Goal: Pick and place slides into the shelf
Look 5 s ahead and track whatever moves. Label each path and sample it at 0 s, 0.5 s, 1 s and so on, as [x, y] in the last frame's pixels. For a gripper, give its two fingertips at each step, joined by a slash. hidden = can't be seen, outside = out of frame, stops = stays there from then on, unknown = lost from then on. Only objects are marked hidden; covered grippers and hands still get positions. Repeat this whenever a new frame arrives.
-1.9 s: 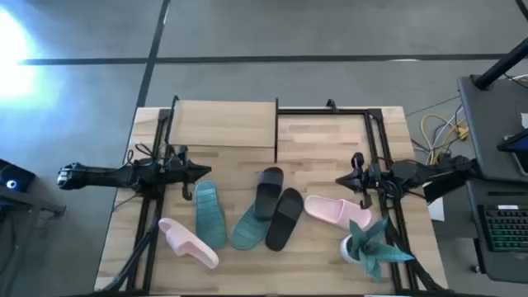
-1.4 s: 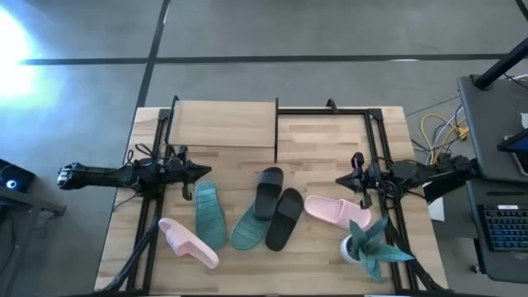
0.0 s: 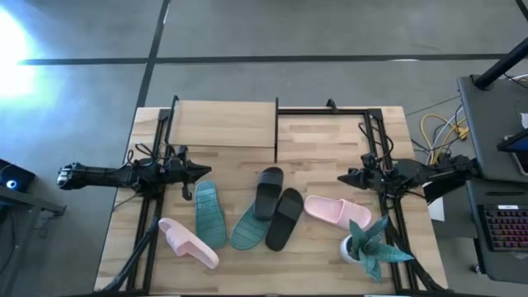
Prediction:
pink slide: [337, 212] [337, 212] [337, 212] [337, 212] [337, 212] [341, 213] [346, 215] [342, 211] [326, 198] [295, 183] [267, 192]
robot's right gripper: [337, 177]/[337, 177] [331, 177]/[331, 177] [319, 160]/[324, 160] [336, 189]/[346, 189] [339, 203]/[349, 201] [344, 210]/[353, 207] [356, 213]/[362, 211] [353, 210]/[353, 209] [337, 186]/[337, 186] [300, 167]/[300, 167] [268, 173]/[268, 173]

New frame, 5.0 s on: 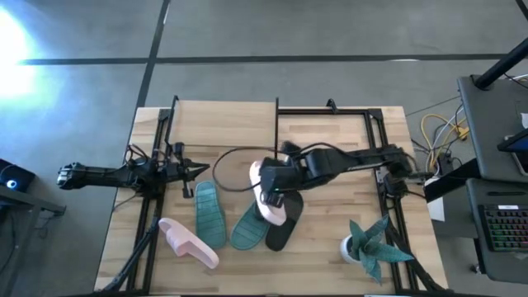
pink slide: [267, 192] [252, 195] [250, 191] [239, 190] [228, 190] [225, 177] [224, 165] stops
robot's left gripper: [210, 167]/[210, 167] [207, 164]/[207, 164] [203, 151]/[203, 151] [196, 166]/[196, 166] [182, 165]/[182, 165] [176, 155]/[176, 155] [184, 150]/[186, 154] [184, 152]/[186, 157] [182, 153]/[184, 157] [199, 166]/[202, 170] [202, 189]/[203, 195]
robot's right gripper: [268, 173]/[268, 173] [251, 177]/[251, 177] [249, 173]/[249, 173] [241, 180]/[241, 180] [224, 174]/[224, 174] [224, 161]/[224, 161] [223, 157]/[225, 149] [221, 163]/[224, 153] [216, 156]/[221, 148] [243, 151]/[250, 143] [257, 150]/[265, 143]

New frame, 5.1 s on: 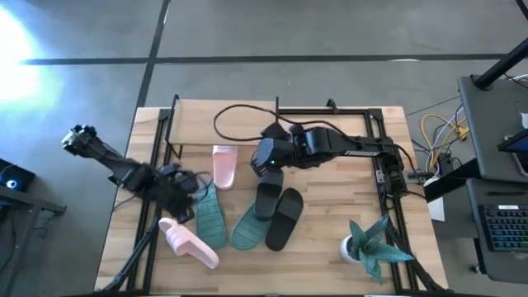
pink slide: [187, 243] [187, 243] [188, 243] [189, 243] [190, 243] [191, 238] [192, 230] [195, 219] [184, 192] [184, 177] [186, 166]
teal slide: [210, 215] [210, 215] [210, 215] [210, 216] [210, 216] [213, 215] [218, 214] stops
robot's left gripper: [195, 194]/[197, 200] [188, 229]/[190, 235] [168, 248]/[173, 253] [173, 254]/[179, 257] [176, 246]/[182, 248] [175, 238]/[181, 239] [188, 223]/[188, 223] [190, 210]/[190, 210] [183, 178]/[183, 178] [188, 159]/[188, 159] [188, 145]/[188, 145]
robot's right gripper: [261, 150]/[270, 143] [271, 150]/[279, 142] [280, 144]/[287, 136] [286, 139]/[292, 131] stops

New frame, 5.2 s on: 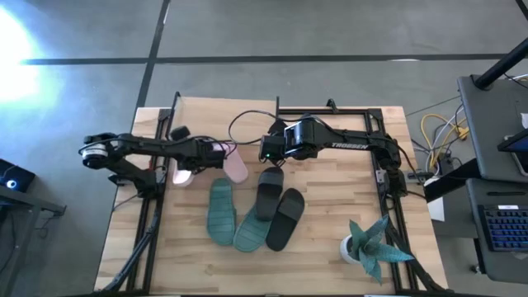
robot's left gripper: [189, 144]/[189, 144] [187, 144]/[190, 151] [194, 157]/[198, 165] [191, 195]/[197, 202] [187, 221]/[188, 221] [203, 206]/[204, 207] [223, 188]/[223, 188] [236, 177]/[236, 177] [241, 176]/[241, 176] [238, 175]/[238, 175] [219, 174]/[219, 174]
robot's right gripper: [284, 141]/[292, 133] [285, 141]/[292, 133] [285, 150]/[290, 141] [262, 182]/[266, 174] [250, 183]/[250, 182] [250, 175]/[250, 175] [274, 140]/[274, 139] [286, 142]/[286, 142] [287, 145]/[287, 145] stops

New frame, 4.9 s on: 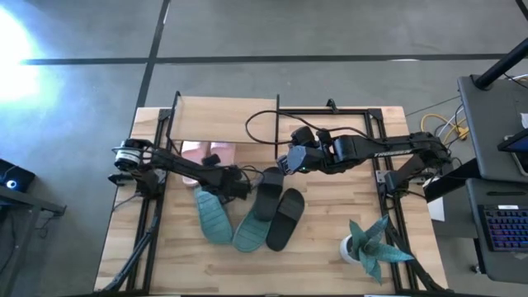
black slide: [268, 193] [268, 193] [268, 193] [268, 193] [268, 193] [268, 193] [262, 194] [256, 191] [251, 180] [245, 170] [241, 168]
robot's left gripper: [222, 175]/[222, 175] [223, 170]/[223, 170] [238, 193]/[238, 193] [220, 210]/[220, 210] [204, 227]/[204, 227] [202, 229]/[202, 229] stops
robot's right gripper: [289, 145]/[289, 145] [289, 146]/[290, 146] [289, 155]/[289, 155] [287, 180]/[288, 178] [279, 187]/[282, 177] [273, 183]/[276, 175] [271, 178]/[271, 177] [248, 171]/[248, 171] [246, 162]/[246, 162] [249, 156]/[250, 155] [239, 151]/[239, 151]

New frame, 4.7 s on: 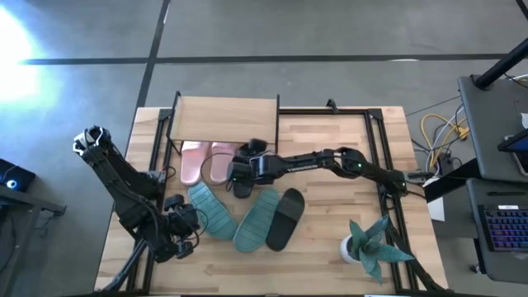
black slide: [245, 171] [238, 167] [243, 163] [244, 162] [245, 162] [242, 161] [236, 160] stops
robot's left gripper: [199, 228]/[199, 228] [198, 229]/[198, 229] [198, 229]/[198, 229] [198, 229]/[198, 229] [198, 228]/[198, 228] [198, 228]/[198, 228] [198, 228]/[198, 228] [198, 228]/[198, 228] [202, 218]/[202, 218] [190, 215]/[190, 215] [186, 214]/[186, 214]
robot's right gripper: [248, 155]/[248, 155] [240, 150]/[240, 150] [244, 152]/[246, 147] [246, 166]/[249, 158] [262, 170]/[263, 167] [259, 161]/[259, 161] [248, 158]/[248, 158] [261, 165]/[261, 165] [257, 185]/[257, 184] [287, 216]/[287, 216] [297, 234]/[303, 225]

